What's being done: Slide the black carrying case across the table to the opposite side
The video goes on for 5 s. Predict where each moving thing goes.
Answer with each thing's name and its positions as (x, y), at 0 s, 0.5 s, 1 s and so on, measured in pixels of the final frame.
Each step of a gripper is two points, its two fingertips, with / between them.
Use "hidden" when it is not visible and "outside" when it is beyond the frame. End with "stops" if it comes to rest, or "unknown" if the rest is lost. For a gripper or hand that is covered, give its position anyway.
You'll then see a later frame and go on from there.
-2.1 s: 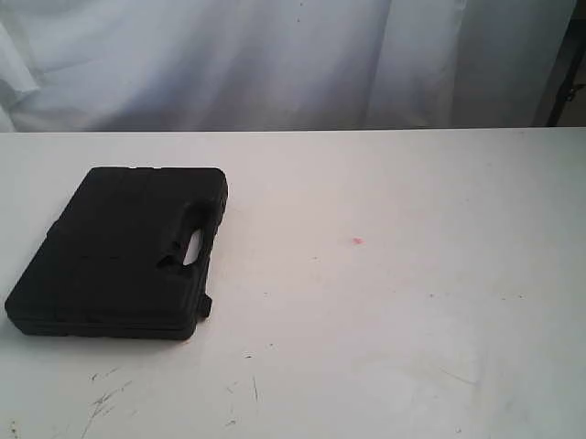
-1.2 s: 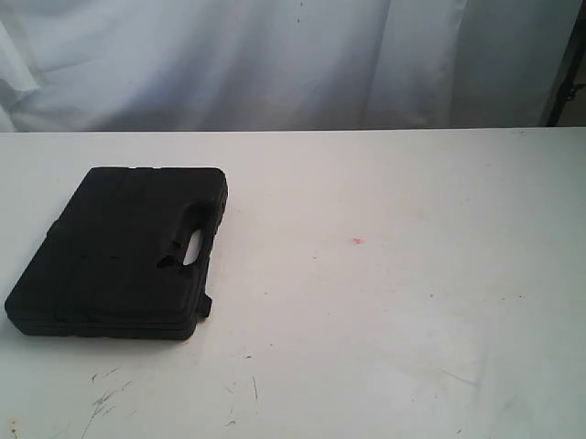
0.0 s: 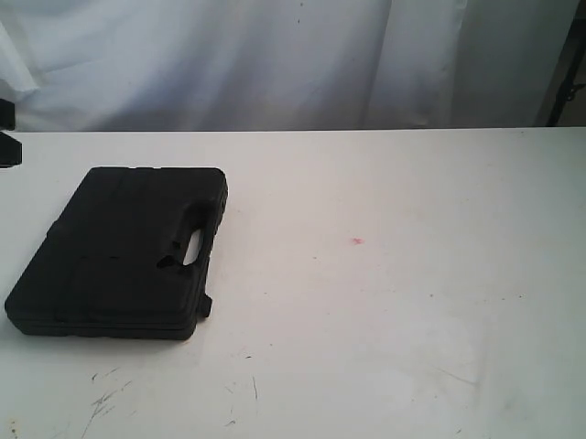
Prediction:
black carrying case: (125, 250) (125, 250) (125, 250) (125, 250) (125, 250) (134, 250) (159, 251) (194, 252) (222, 250) (251, 248) (265, 246)
robot's left gripper: (18, 152)/(18, 152) (125, 194)/(125, 194) (192, 216)/(193, 216) (197, 228)/(222, 228) (205, 247)/(229, 247) (211, 255)/(222, 255) (240, 253)/(250, 251) (279, 254)/(289, 252) (302, 249)/(312, 246) (334, 247)/(344, 244) (349, 247)/(360, 245)

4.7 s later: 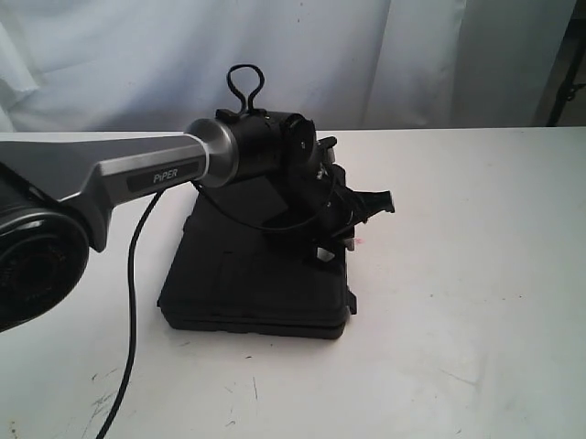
black carrying case: (263, 247) (266, 245) (267, 242) (267, 239) (265, 235) stops
robot's left gripper: (347, 249)/(358, 247) (349, 247)/(361, 244) (347, 244)/(374, 238) (347, 235)/(374, 229) (345, 234)/(372, 229) (343, 205)/(371, 202) (327, 156)/(328, 156) (280, 142)/(280, 142) (219, 154)/(219, 154) (171, 165)/(171, 165) (100, 166)/(100, 166)

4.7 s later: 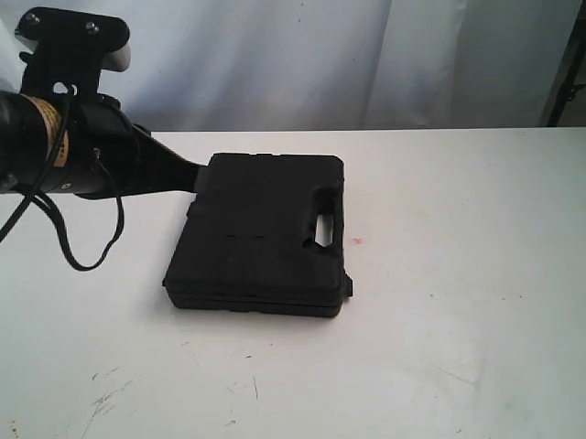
robot's left gripper: (168, 165)/(168, 165) (4, 180)/(4, 180) outside outside outside outside stops

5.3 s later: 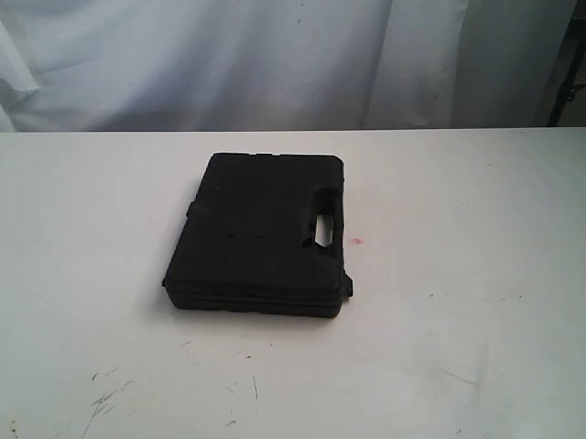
black carrying case: (263, 233) (263, 233) (263, 233) (263, 233) (263, 233) (263, 233) (263, 233) (263, 233) (263, 233) (265, 234) (300, 241)
robot's right gripper: outside outside (580, 277)/(580, 277) (518, 187)/(518, 187) (404, 174)/(404, 174) (350, 188)/(350, 188) (335, 210)/(335, 210) (318, 215)/(345, 218) (320, 225)/(347, 228) (330, 232)/(341, 233) (364, 241)/(374, 241)

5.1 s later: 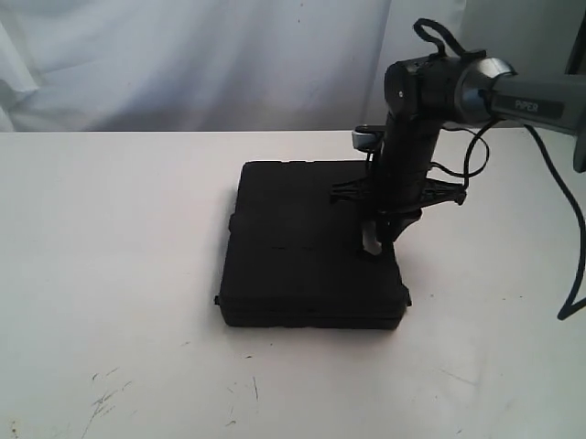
black carrying case: (310, 243) (377, 251) (419, 251) (448, 247) (449, 246) stops
robot's right gripper: (377, 242)/(387, 242) (442, 250)/(452, 250) (486, 249)/(496, 249) (511, 244)/(521, 244) (511, 242)/(521, 242) (515, 242)/(525, 242) (508, 210)/(543, 212) (544, 52)/(544, 52) outside outside outside

